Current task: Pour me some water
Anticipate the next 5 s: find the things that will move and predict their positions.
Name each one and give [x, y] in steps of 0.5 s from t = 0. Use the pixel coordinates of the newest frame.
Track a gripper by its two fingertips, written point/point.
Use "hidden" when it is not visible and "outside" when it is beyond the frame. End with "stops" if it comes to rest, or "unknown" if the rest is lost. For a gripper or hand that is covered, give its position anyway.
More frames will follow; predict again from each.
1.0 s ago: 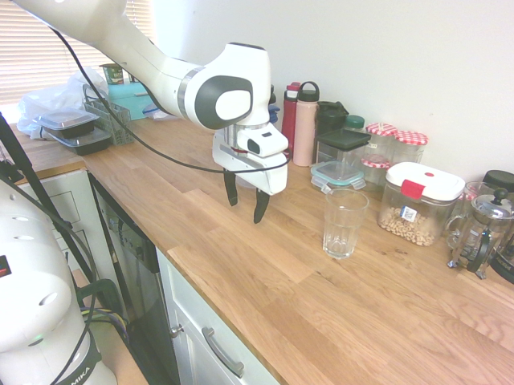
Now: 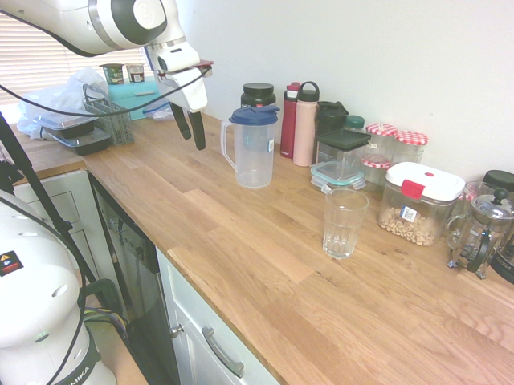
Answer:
clear plastic pitcher with blue lid: [252, 147] [252, 147] [252, 147] [252, 147] [252, 147] [250, 140] [239, 124] [241, 146] [285, 200] [356, 232] [378, 227]
gripper: [203, 141]/[190, 133] [222, 135]/[211, 127] [236, 141]/[225, 134] [236, 143]/[229, 139] [233, 142]/[231, 141] [230, 136]/[229, 135] [221, 118]/[219, 117] [227, 141]/[222, 140] [277, 212]/[271, 211] [376, 204]/[368, 204] [388, 191]/[381, 192]

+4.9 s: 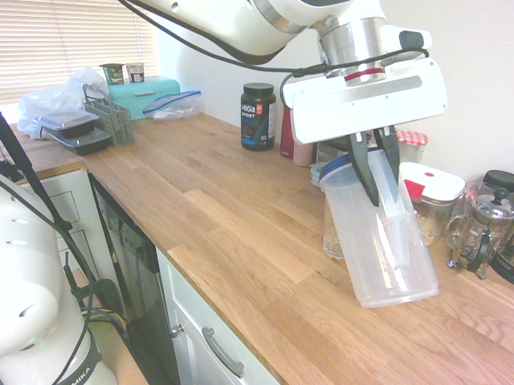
clear plastic pitcher with blue lid: [378, 227] [378, 229] [380, 231] [408, 211] [424, 223] [394, 213] [344, 189] [262, 144] [221, 129] [233, 146] [230, 149]
gripper: [385, 192]/[378, 193] [380, 189]/[374, 191] [380, 191]/[374, 194] [422, 187]/[414, 188] [418, 208]/[410, 207] [410, 213]/[403, 211] [279, 153]/[274, 152] [188, 109]/[185, 109] [203, 130]/[200, 130] [215, 143]/[213, 142] [213, 146]/[211, 145]

